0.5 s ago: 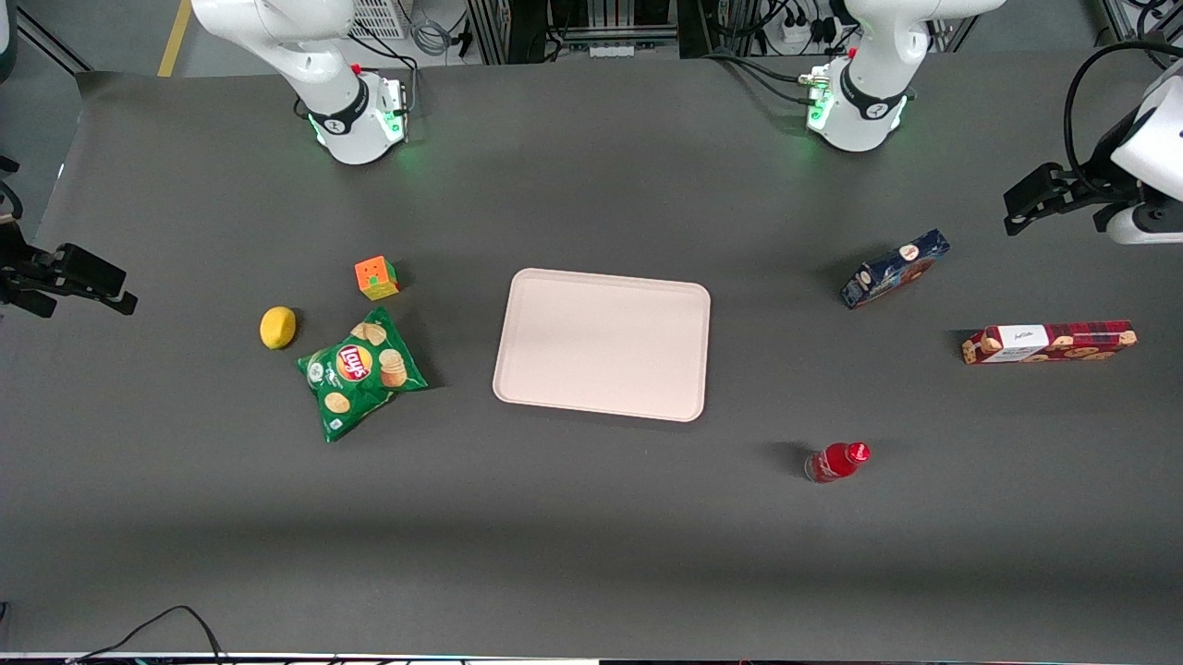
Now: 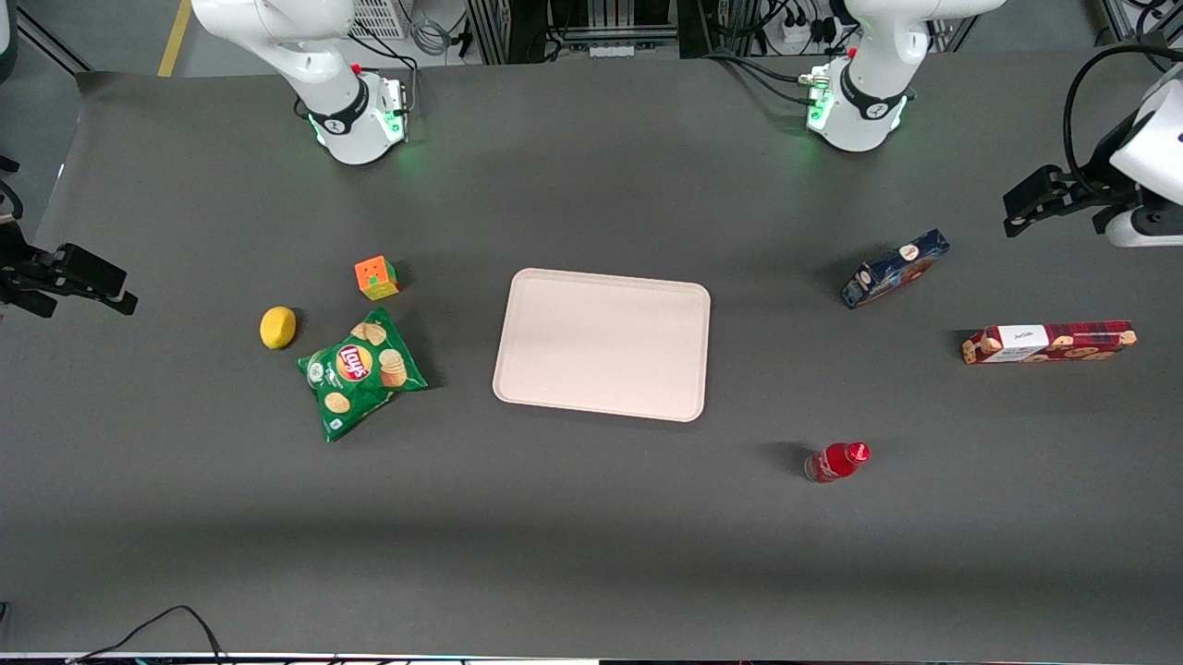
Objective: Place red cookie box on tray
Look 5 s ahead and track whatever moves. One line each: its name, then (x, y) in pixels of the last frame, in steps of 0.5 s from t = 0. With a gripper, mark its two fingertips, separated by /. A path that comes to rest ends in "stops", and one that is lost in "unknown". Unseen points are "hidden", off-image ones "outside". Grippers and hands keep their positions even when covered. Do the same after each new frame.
red cookie box: (1048, 342) (1048, 342) (1048, 342) (1048, 342) (1048, 342) (1048, 342) (1048, 342) (1048, 344) (1053, 352) (1037, 346) (955, 338)
right gripper: (1011, 233)/(1007, 214) (1073, 269)/(1083, 255) (1134, 305)/(1159, 296) (1120, 313)/(1146, 299) (1102, 339)/(1103, 317) (1091, 353)/(1085, 326) (1081, 362)/(1076, 333) (1081, 358)/(1078, 334) (1090, 364)/(1085, 339) (1076, 348)/(1064, 328) (986, 322)/(965, 310)

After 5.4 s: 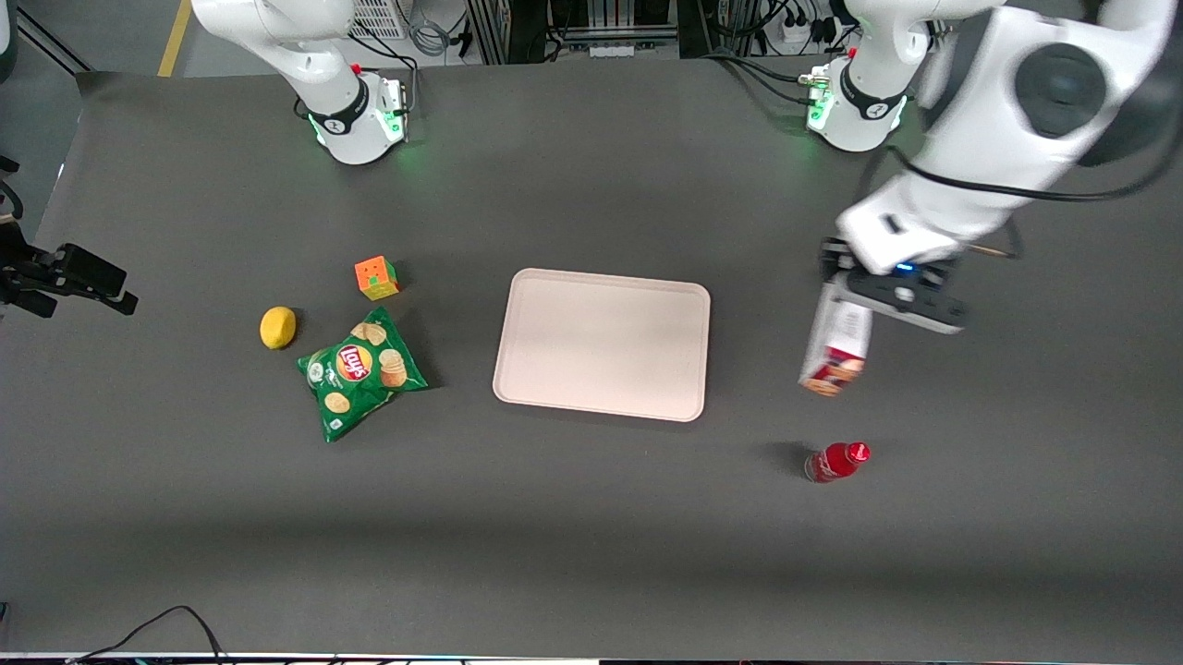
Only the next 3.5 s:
red cookie box: (845, 327) (722, 330) (689, 347) stops
right gripper: (869, 297)/(839, 292) (739, 318)/(709, 316) (704, 347)/(677, 345) (701, 352)/(673, 350) (698, 357)/(670, 355) (743, 349)/(721, 343) (804, 337)/(789, 326) (858, 327)/(848, 310)

